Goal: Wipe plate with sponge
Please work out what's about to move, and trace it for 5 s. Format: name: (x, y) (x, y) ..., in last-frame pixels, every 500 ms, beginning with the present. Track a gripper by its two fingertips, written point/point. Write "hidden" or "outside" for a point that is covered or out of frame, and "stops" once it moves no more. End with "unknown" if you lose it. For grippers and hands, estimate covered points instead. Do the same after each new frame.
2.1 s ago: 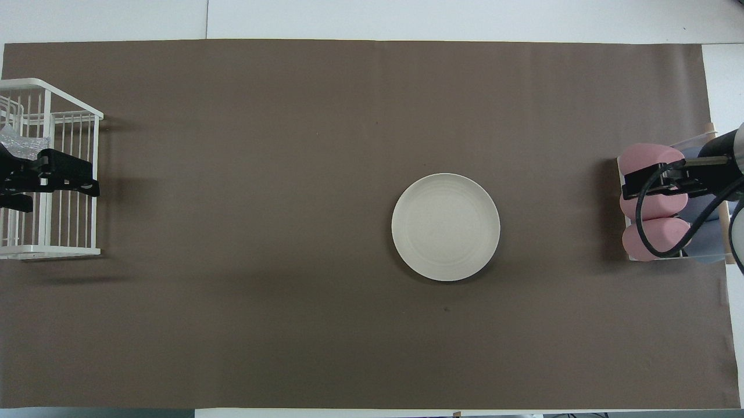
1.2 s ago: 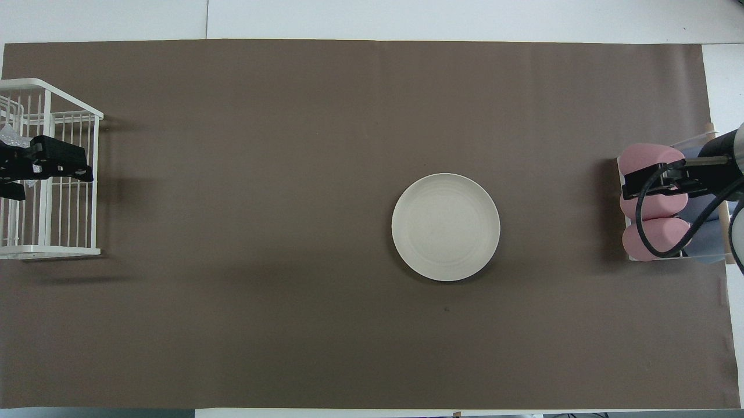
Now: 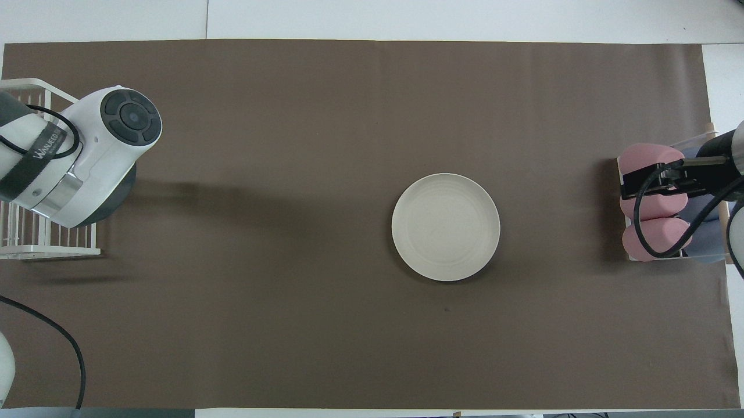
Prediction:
silver mesh sponge: hidden hidden hidden hidden hidden hidden (118, 166) (168, 153) (209, 160) (277, 211) (298, 230)
robot's left gripper: (80, 153)/(19, 148) (62, 151)/outside (51, 147)/(17, 145) (33, 145)/(30, 145) (20, 136)/(17, 136) (41, 147)/(37, 148) (105, 144)/(103, 146) (148, 127)/(148, 129) (206, 154)/(206, 156) (255, 191)/(255, 193) (280, 210)/(280, 211)
robot's right gripper: (688, 189)/(626, 191) (684, 189)/(622, 192) (684, 189)/(622, 192) (684, 186)/(622, 189) (684, 187)/(621, 184) (685, 198)/(623, 183) (641, 222)/(590, 182) (558, 238)/(522, 185) (457, 243)/(438, 186) (369, 261)/(352, 206) (325, 254)/(317, 199)

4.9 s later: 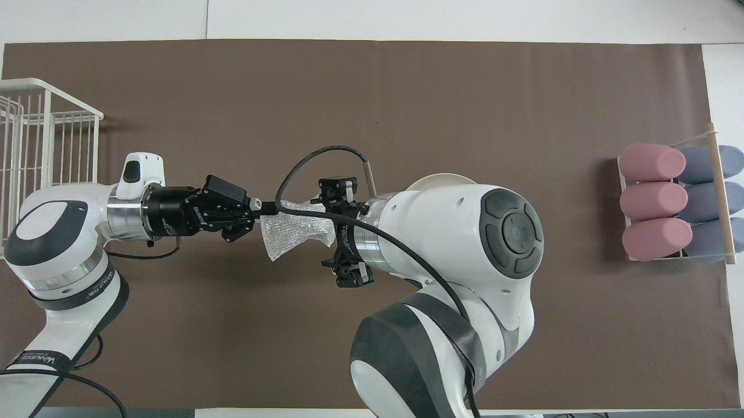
silver mesh sponge: (298, 229) (302, 238) (303, 240) (302, 241) (311, 240) (375, 230) (413, 238) (418, 243) (446, 230) (443, 231) (425, 241)
robot's left gripper: (273, 206)/(274, 208) (288, 219)/(288, 221) (288, 219)/(289, 221) (288, 220)/(289, 222) (288, 218)/(291, 227) (274, 204)/(284, 238) (273, 216)/(274, 246) (248, 226)/(234, 245) (226, 230)/(200, 239) (218, 233)/(186, 237) (212, 230)/(179, 232)
robot's right gripper: (330, 262)/(319, 206) (313, 244)/(312, 188) (320, 262)/(318, 208) (312, 254)/(310, 232) (322, 239)/(321, 233) (398, 225)/(397, 220) (426, 236)/(424, 232) (430, 235)/(428, 231) (460, 222)/(458, 218) (457, 224)/(455, 220) (433, 235)/(431, 231)

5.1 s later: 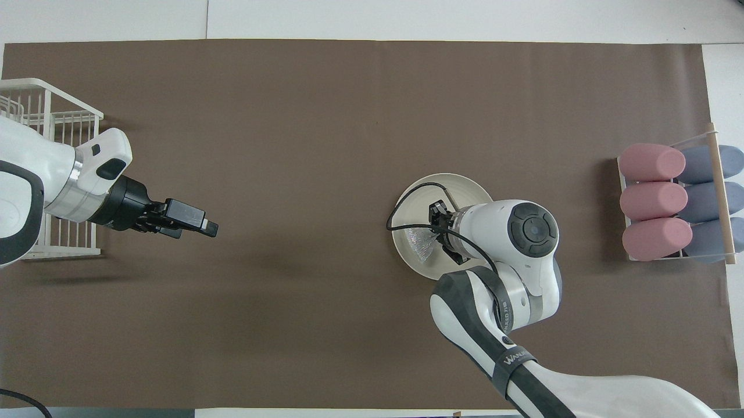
silver mesh sponge: (422, 243) (459, 225) (420, 244) (410, 246) (395, 233) (357, 231) (325, 242) stops
robot's left gripper: (212, 230)/(179, 232) (213, 229)/(180, 231) (225, 229)/(191, 229) (223, 225)/(189, 226) (222, 222)/(188, 224) (248, 211)/(225, 224) (262, 208)/(252, 228) (286, 214)/(282, 232) (307, 216)/(301, 233) (321, 227)/(319, 230) (320, 228)/(320, 229)
robot's right gripper: (435, 234)/(433, 230) (471, 217)/(468, 214) (427, 239)/(425, 235) (424, 237)/(423, 233) (412, 227)/(411, 222) (376, 227)/(375, 222) (351, 242)/(350, 236) stops

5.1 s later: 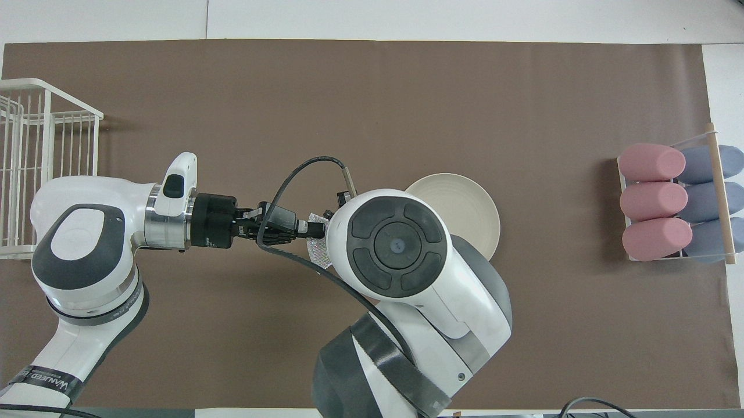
silver mesh sponge: (327, 240) (328, 237) (323, 231) (305, 229) (243, 232) (189, 238) hidden hidden hidden hidden (34, 162)
robot's left gripper: (320, 228)/(319, 229) (314, 222)/(313, 222) (301, 217)/(300, 218) (290, 215)/(288, 216) (236, 219)/(234, 219) (137, 223)/(135, 223) (51, 213)/(49, 213) (14, 179)/(12, 179) (24, 149)/(22, 149) (30, 147)/(28, 146) (35, 148)/(33, 148)
robot's right gripper: (353, 241)/(351, 230) (395, 239)/(376, 186) (479, 250)/(438, 207) (584, 225)/(527, 203) (641, 213)/(581, 207) (660, 201)/(600, 204) (685, 201)/(624, 205) (714, 193)/(651, 195) (714, 191)/(652, 193) (736, 186)/(672, 186) (738, 185)/(674, 185)

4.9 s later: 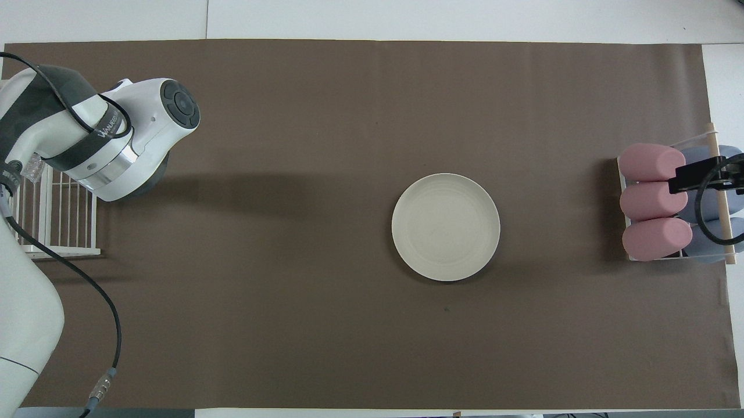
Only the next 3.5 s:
silver mesh sponge: (35, 163) (33, 162) (31, 161) hidden (26, 159) (24, 153) stops
robot's left gripper: (35, 148)/(33, 148) (49, 149)/(20, 147) (67, 148)/(9, 145) (73, 142)/(8, 143) (65, 146)/outside (76, 179)/(10, 199) (105, 191)/(42, 207) (102, 188)/(39, 205)
robot's right gripper: (739, 185)/(675, 185) (736, 182)/(672, 183) (731, 180)/(666, 182) (731, 181)/(667, 182) (732, 181)/(668, 182) (733, 183)/(669, 183) (730, 183)/(666, 184) (722, 182)/(658, 184)

